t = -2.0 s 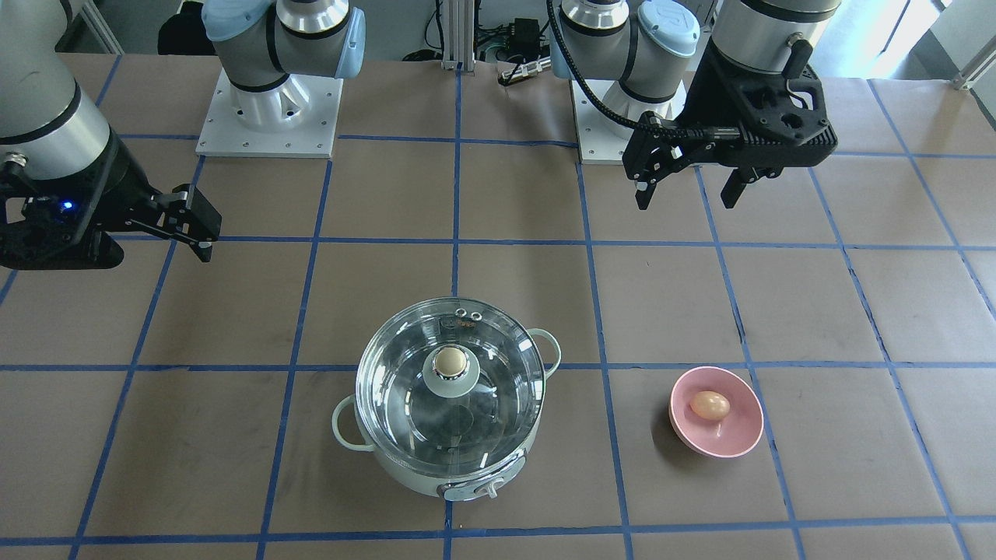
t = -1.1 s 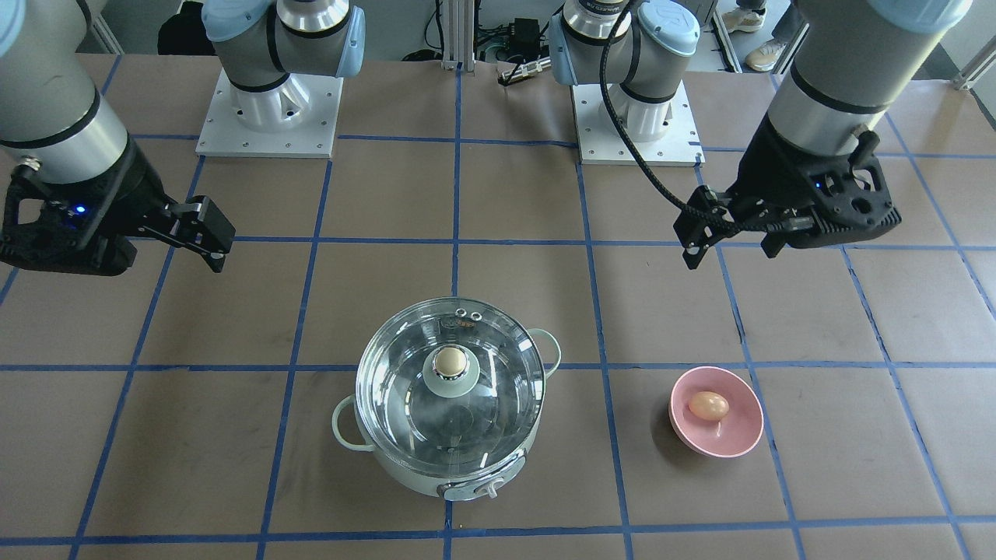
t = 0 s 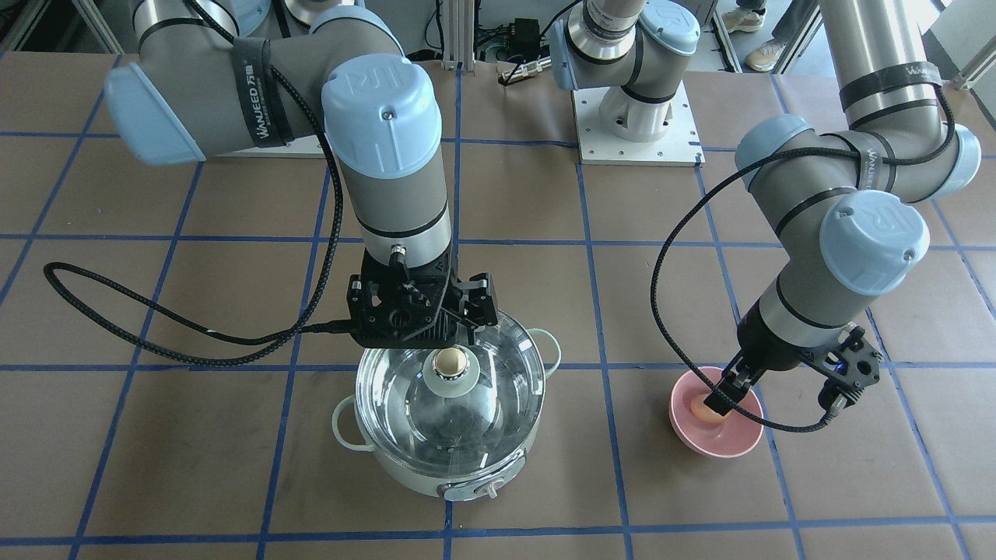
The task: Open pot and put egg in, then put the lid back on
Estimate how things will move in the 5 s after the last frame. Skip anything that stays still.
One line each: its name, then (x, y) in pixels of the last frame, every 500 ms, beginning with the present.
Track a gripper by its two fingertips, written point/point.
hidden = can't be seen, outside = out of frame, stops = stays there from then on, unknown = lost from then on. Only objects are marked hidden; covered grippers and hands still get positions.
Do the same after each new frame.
glass pot lid: (450, 384) (450, 384) (448, 384) (447, 383) (445, 383) (377, 333) (313, 327) (248, 323) (228, 323) stops
robot's left gripper: (745, 359)/(711, 402) (741, 363)/(723, 416) (730, 380)/(723, 437) (722, 384)/(715, 439) (717, 380)/(708, 435) (718, 382)/(710, 436) (715, 387)/(708, 436) (709, 399)/(704, 438) (703, 409)/(700, 436) (709, 411)/(706, 438) (719, 406)/(717, 435)
robot's right gripper: (465, 342)/(389, 341) (484, 367)/(413, 364) (482, 372)/(413, 370) (471, 377)/(426, 376) (465, 369)/(427, 369) (415, 318)/(372, 322) (298, 301)/(254, 306) (250, 303)/(205, 308) (248, 305)/(203, 311) stops

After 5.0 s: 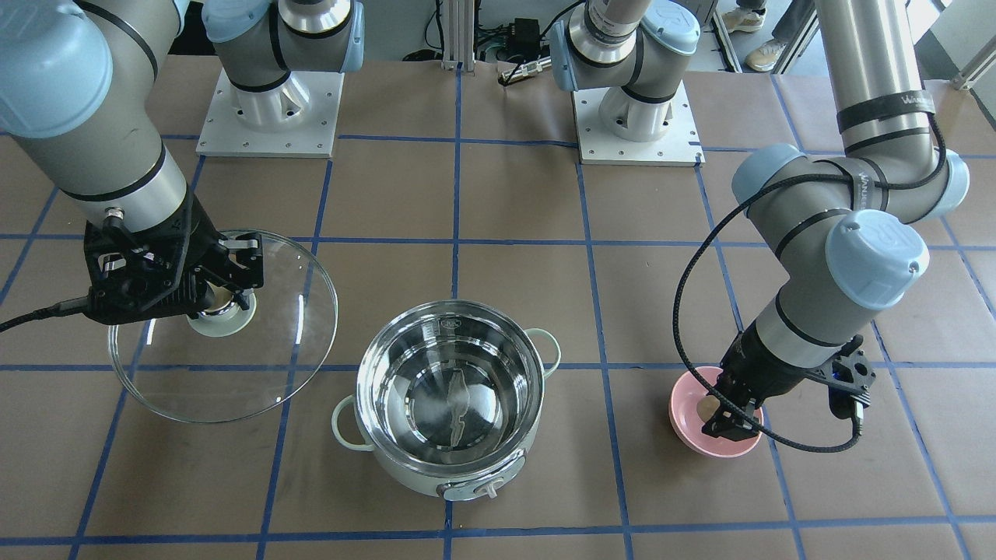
glass pot lid: (223, 327) (221, 328) (219, 330) (217, 331) (215, 331) (215, 331) (215, 331) (215, 331) (225, 331) (240, 331) (333, 344)
brown egg: (711, 408) (602, 388) (509, 377) (472, 394) (462, 396) stops
robot's left gripper: (718, 406)/(716, 435) (612, 391)/(606, 422) (503, 372)/(495, 403) (468, 387)/(460, 418) (463, 391)/(455, 421) (455, 381)/(447, 409) (458, 380)/(450, 409) (462, 364)/(446, 419) (462, 362)/(445, 419) (518, 353)/(502, 412) (661, 312)/(635, 362)
robot's right gripper: (244, 307)/(199, 314) (240, 309)/(195, 317) (238, 311)/(193, 318) (235, 312)/(190, 320) (235, 312)/(190, 320) (234, 312)/(188, 320) (234, 312)/(188, 320) (234, 312)/(189, 320) (237, 314)/(193, 322) (249, 314)/(205, 321) (341, 323)/(299, 331)

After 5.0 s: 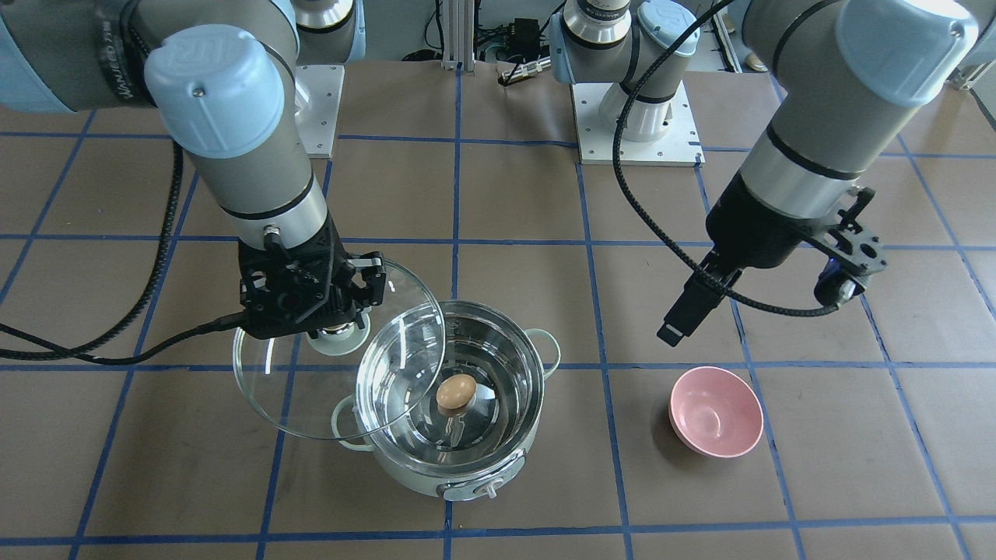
glass pot lid: (339, 345) (415, 362) (430, 368) (441, 372) (445, 376) (447, 379) stops
robot's left gripper: (671, 308)/(644, 357) (761, 225)/(700, 247) (732, 188)/(655, 191) (713, 193)/(632, 191) (747, 212)/(666, 213) stops
robot's right gripper: (348, 325)/(306, 333) (428, 338)/(390, 347) (453, 350)/(416, 359) (459, 356)/(423, 366) (465, 359)/(429, 369) (466, 360)/(430, 370) (467, 364)/(431, 374) (468, 365)/(432, 375) stops

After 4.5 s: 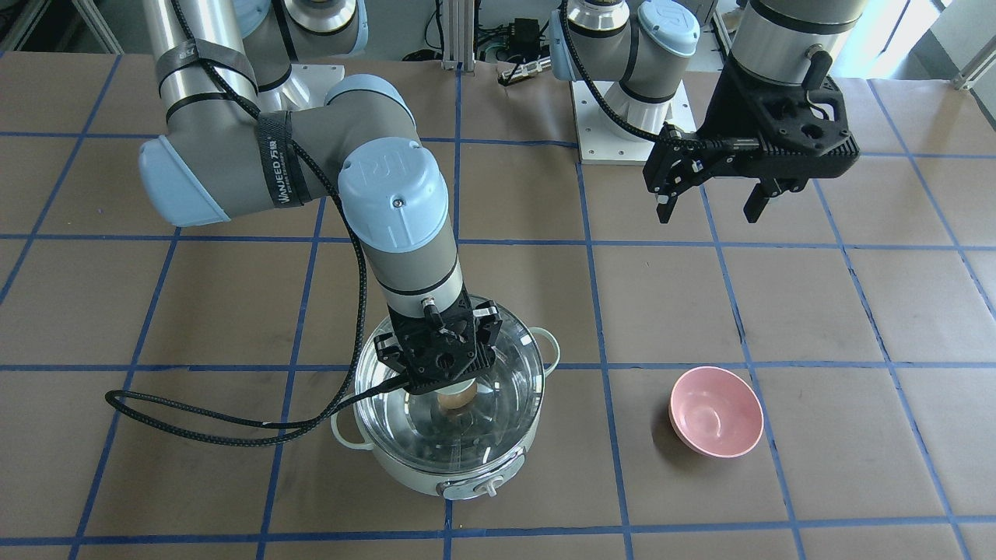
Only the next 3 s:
robot's right gripper: (468, 368)/(432, 379) (470, 372)/(434, 383) (471, 376)/(434, 387) (479, 344)/(412, 363) (410, 305)/(333, 317) (281, 301)/(201, 299) (245, 299)/(163, 292)

